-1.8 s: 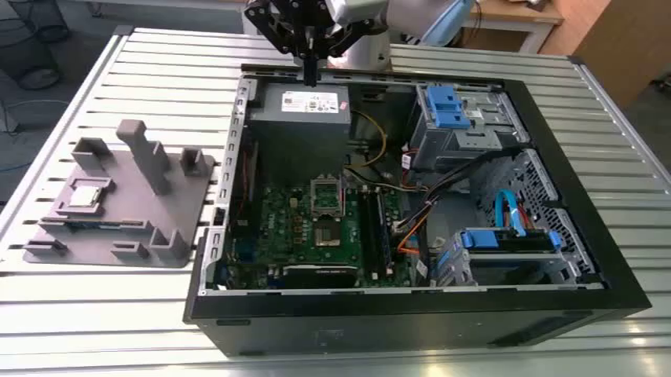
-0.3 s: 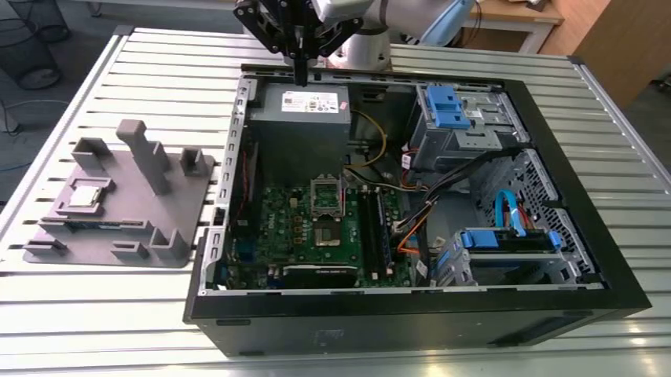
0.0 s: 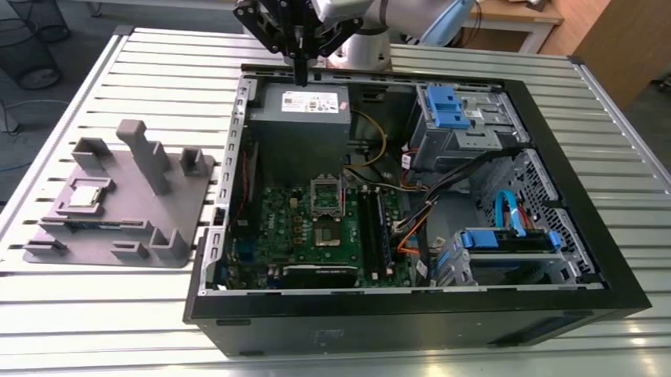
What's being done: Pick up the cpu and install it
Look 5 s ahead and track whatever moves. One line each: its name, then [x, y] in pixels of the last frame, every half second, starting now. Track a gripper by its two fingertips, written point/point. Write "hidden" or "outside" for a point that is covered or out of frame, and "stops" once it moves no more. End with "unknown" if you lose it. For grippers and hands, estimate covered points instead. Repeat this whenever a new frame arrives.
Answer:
gripper: [303, 86]/[302, 86] [303, 86]/[302, 86] [298, 87]/[297, 86] [285, 87]/[285, 87] [273, 87]/[272, 87] [258, 87]/[258, 87] [241, 87]/[240, 87] [222, 87]/[221, 87] [202, 87]/[202, 87] [183, 88]/[183, 87] [166, 88]/[165, 88]

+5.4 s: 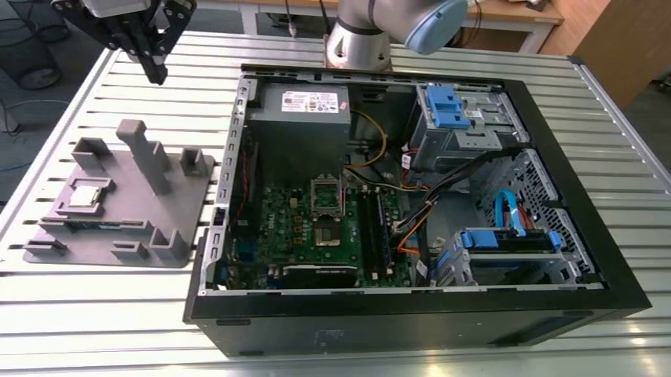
gripper: [161, 88]/[160, 88] [158, 88]/[158, 88] [156, 88]/[156, 88] [153, 88]/[152, 88] [150, 88]/[150, 88] [148, 88]/[148, 88] [144, 88]/[143, 88] [139, 88]/[138, 88] [133, 88]/[133, 88] [127, 88]/[126, 88] [119, 88]/[118, 88]

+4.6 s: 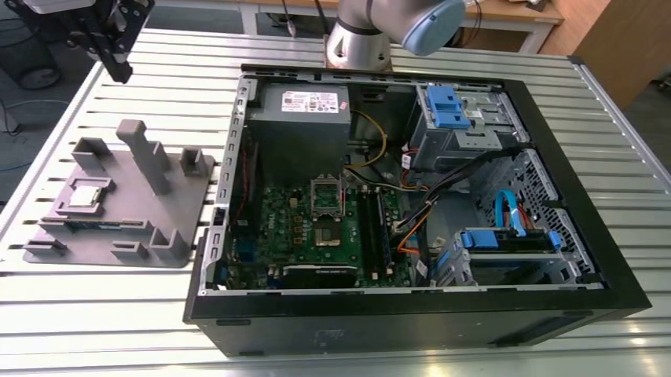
gripper: [125, 88]/[125, 88] [117, 88]/[117, 88] [109, 87]/[108, 87] [102, 87]/[101, 87] [98, 87]/[97, 87] [97, 87]/[97, 87] [97, 88]/[96, 88] [94, 89]/[94, 89] [91, 92]/[91, 92] [89, 97]/[89, 97] [87, 103]/[86, 103]

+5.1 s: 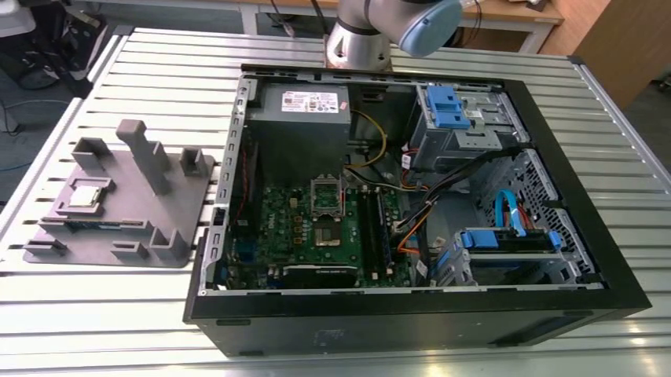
gripper: [86, 104]/[86, 104] [83, 111]/[83, 111] [82, 119]/[81, 119] [81, 126]/[80, 126] [78, 133]/[78, 133] [76, 138]/[76, 138] [75, 142]/[74, 142] [72, 145]/[71, 145] [67, 148]/[67, 148] [64, 152]/[64, 152] [63, 156]/[63, 156]

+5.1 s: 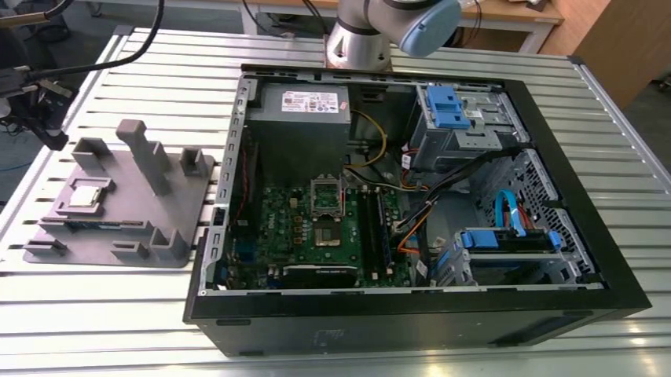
gripper: [63, 157]/[63, 157] [63, 161]/[63, 161] [65, 166]/[65, 166] [66, 168]/[65, 168] [67, 169]/[66, 169] [67, 169]/[66, 169] [68, 170]/[65, 169] [76, 170]/[57, 169] [83, 169]/[48, 167] stops

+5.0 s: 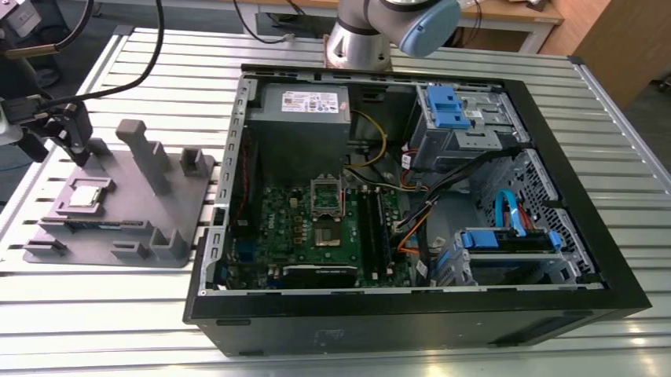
gripper: [86, 172]/[49, 170] [88, 174]/[51, 172] [88, 174]/[51, 172] [89, 175]/[52, 173] [91, 178]/[55, 176] [92, 179]/[56, 177] [93, 180]/[56, 178] [93, 180]/[57, 178] [94, 182]/[58, 180] [96, 184]/[60, 182] [98, 186]/[62, 184]

